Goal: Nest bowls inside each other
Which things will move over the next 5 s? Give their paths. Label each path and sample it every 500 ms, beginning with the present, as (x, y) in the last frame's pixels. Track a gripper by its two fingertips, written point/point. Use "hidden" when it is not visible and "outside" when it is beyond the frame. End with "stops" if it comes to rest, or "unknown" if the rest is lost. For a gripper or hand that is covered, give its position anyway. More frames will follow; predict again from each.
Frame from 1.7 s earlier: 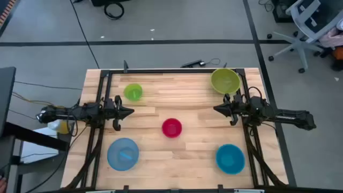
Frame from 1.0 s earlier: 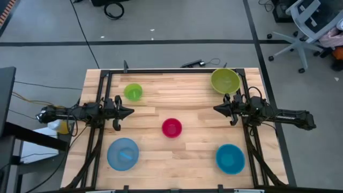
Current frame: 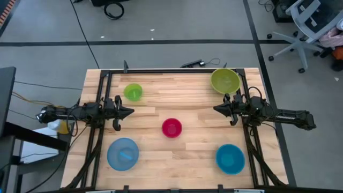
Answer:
translucent blue bowl: (123, 154) (123, 154) (123, 154) (123, 154) (123, 154) (126, 148) (138, 131) (150, 113) (164, 96) (186, 78) (212, 65)
robot's left gripper: (134, 110)/(134, 111) (131, 104)/(131, 105) (135, 108)/(135, 108) (124, 134)/(125, 137) (122, 134)/(123, 141) (124, 136)/(124, 137) (136, 98)/(136, 99) (148, 88)/(148, 88) (150, 88)/(151, 89) (146, 79)/(152, 84) (147, 76)/(153, 80)
robot's right gripper: (214, 109)/(213, 108) (214, 109)/(213, 108) (221, 87)/(221, 86) (210, 102)/(210, 102) (200, 107)/(201, 105) (189, 106)/(192, 103) (167, 94)/(171, 89) (162, 93)/(167, 86) (171, 89)/(172, 88) (198, 68)/(198, 68) (226, 66)/(226, 66)

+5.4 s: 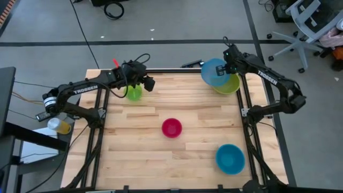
translucent blue bowl: (215, 72) (220, 78) (223, 79) (224, 79) stops
opaque teal bowl: (230, 159) (230, 159) (230, 159) (230, 159) (230, 159) (230, 159) (221, 142) (206, 113) (211, 85) (225, 76) (226, 77)
robot's left gripper: (147, 74)/(153, 77) (147, 74)/(153, 78) (147, 74)/(153, 78) (151, 76)/(155, 82) (154, 82)/(158, 88) (155, 84)/(158, 91) (155, 84)/(158, 90) (155, 80)/(158, 87) (154, 80)/(157, 86) (152, 79)/(156, 84) (147, 84)/(151, 90)
robot's right gripper: (227, 70)/(227, 70) (230, 72)/(230, 72) (227, 71)/(233, 69) (204, 91)/(208, 87) (220, 136)/(221, 129) (225, 151)/(226, 144) (225, 147)/(225, 146) (213, 112)/(213, 112) (218, 85)/(218, 85) (230, 76)/(230, 76) (229, 78)/(234, 79)

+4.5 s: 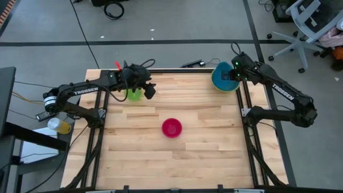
small translucent green bowl: (133, 92) (133, 93) (133, 93) (139, 93) (153, 90) (167, 87) (171, 92) (181, 92) (201, 85) (220, 79) (226, 78)
robot's left gripper: (152, 79)/(156, 84) (147, 84)/(151, 90) (133, 103)/(137, 108) (136, 97)/(139, 101) (144, 101)/(144, 101) (164, 97)/(164, 97) (170, 102)/(170, 102) (170, 103)/(170, 103) (174, 93)/(172, 100) (167, 85)/(167, 94) (166, 86)/(167, 95)
robot's right gripper: (230, 76)/(230, 76) (229, 78)/(234, 79) (215, 77)/(221, 77) (209, 82)/(214, 81) (197, 80)/(202, 79) (182, 93)/(182, 86) (180, 105)/(179, 98) (181, 106)/(180, 105) (189, 96)/(189, 96) (213, 78)/(214, 77) (218, 80)/(220, 79)

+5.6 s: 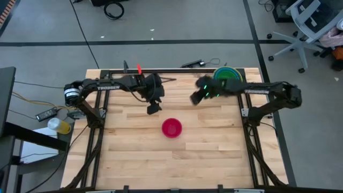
small magenta bowl: (172, 128) (172, 128) (180, 121) (207, 86) (225, 78) stops
robot's left gripper: (161, 101)/(162, 109) (163, 107)/(163, 114) (163, 106)/(163, 113) (160, 101)/(162, 108) (160, 98)/(162, 105) (160, 98)/(162, 105) (158, 91)/(161, 97) (158, 94)/(159, 100) (154, 89)/(155, 93) (143, 110)/(143, 110) (137, 103)/(137, 103)
robot's right gripper: (192, 96)/(197, 93) (177, 123)/(181, 119) (179, 124)/(180, 124) (219, 83)/(220, 83) (233, 79)/(234, 80) (230, 81)/(234, 83) (230, 82)/(234, 83) (229, 83)/(233, 85) (198, 83)/(200, 82) (191, 110)/(191, 109) (208, 107)/(208, 107)

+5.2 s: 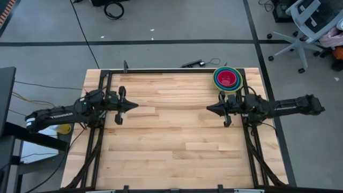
robot's right gripper: (207, 108)/(207, 108) (211, 106)/(211, 106) (211, 109)/(211, 109) (216, 107)/(216, 107) (220, 114)/(220, 114) stops

